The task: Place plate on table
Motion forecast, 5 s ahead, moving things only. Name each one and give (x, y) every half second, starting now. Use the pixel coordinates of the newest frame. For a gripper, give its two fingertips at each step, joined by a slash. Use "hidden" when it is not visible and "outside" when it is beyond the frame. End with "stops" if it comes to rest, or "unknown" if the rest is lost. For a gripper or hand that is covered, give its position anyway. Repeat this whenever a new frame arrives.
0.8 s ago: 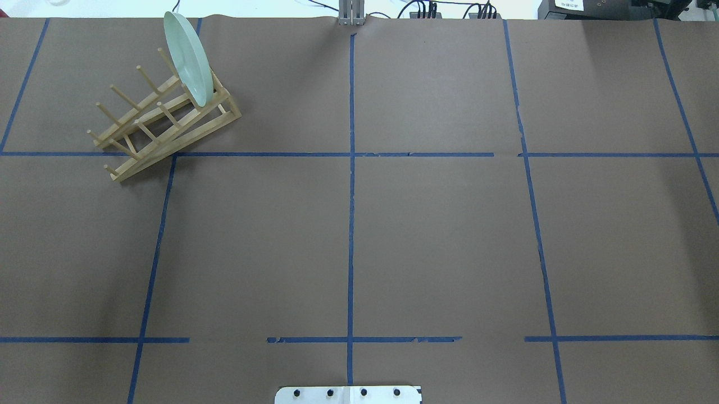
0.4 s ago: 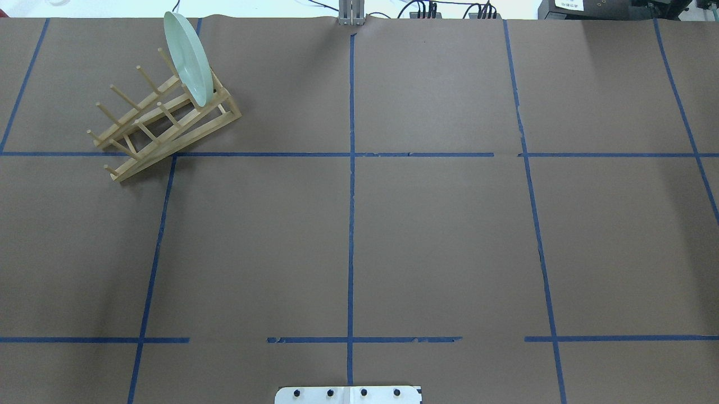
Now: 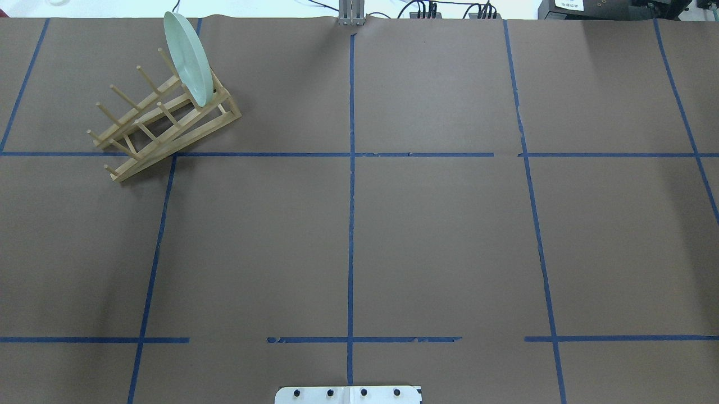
black robot gripper: outside outside outside outside (65, 35)/(64, 0) (109, 34)/(108, 0) (151, 33)/(151, 0) (166, 33)/(168, 0) (178, 30)/(185, 6) (185, 28)/(196, 15) (178, 16)/(190, 11)

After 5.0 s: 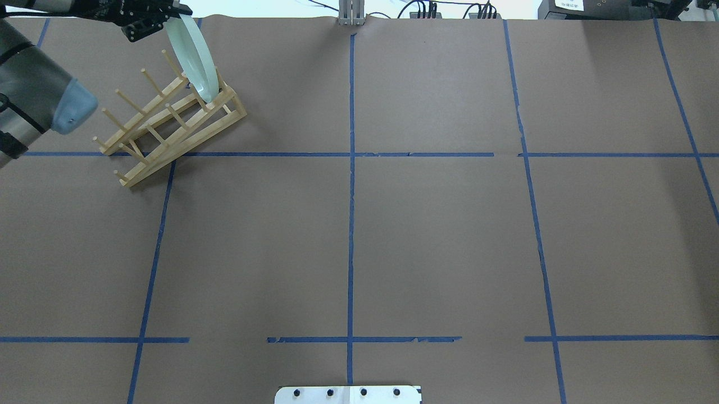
pale green plate: (192, 56) (182, 49) (221, 143) (255, 228) (256, 247) stops
black robot gripper: (181, 17)/(192, 12) (154, 4)/(170, 1) (217, 104)/(227, 100) (276, 195)/(282, 190) (288, 205)/(299, 199) (260, 154)/(286, 152) (114, 44)/(140, 55) outside outside outside outside

